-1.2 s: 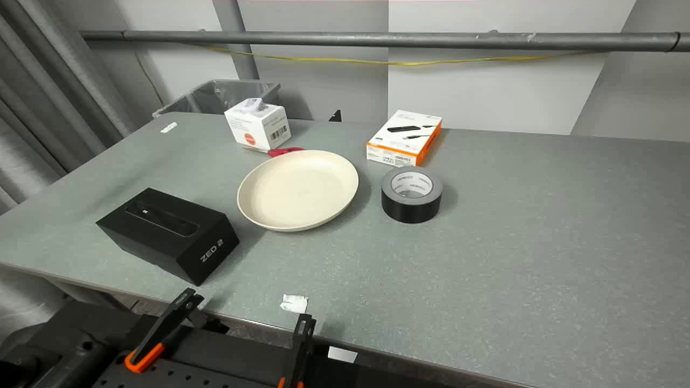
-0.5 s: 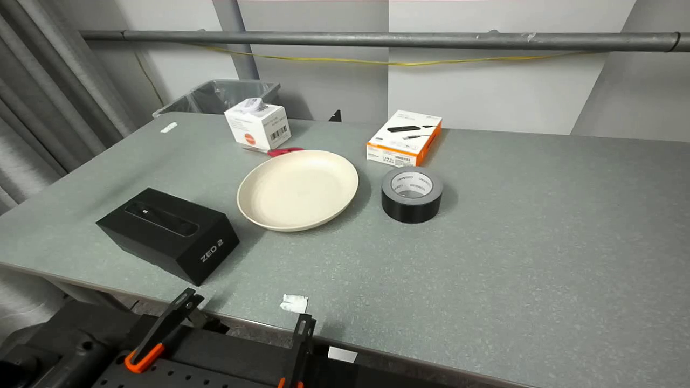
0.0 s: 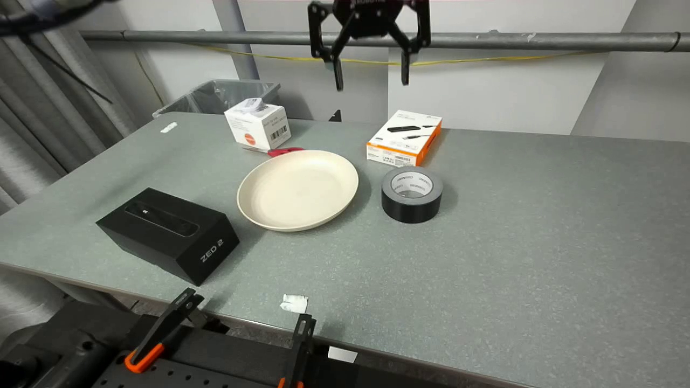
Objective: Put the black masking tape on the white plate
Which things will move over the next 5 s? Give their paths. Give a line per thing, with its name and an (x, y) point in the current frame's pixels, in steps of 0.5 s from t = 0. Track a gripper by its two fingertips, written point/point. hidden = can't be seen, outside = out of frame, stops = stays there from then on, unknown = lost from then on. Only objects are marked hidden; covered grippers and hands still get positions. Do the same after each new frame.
black tape roll: (412, 195) (412, 195) (412, 195) (412, 195) (412, 195) (415, 192) (417, 180) (384, 156) (329, 157) (294, 191) (303, 189)
gripper: (404, 81)/(344, 88) (403, 113)/(346, 117) (406, 137)/(353, 139) (407, 161)/(361, 162) (413, 180)/(370, 179) (411, 190)/(383, 189) (402, 186)/(390, 185) (378, 148)/(366, 149) (299, 163)/(287, 164) (277, 197)/(265, 201) (288, 196)/(275, 200)

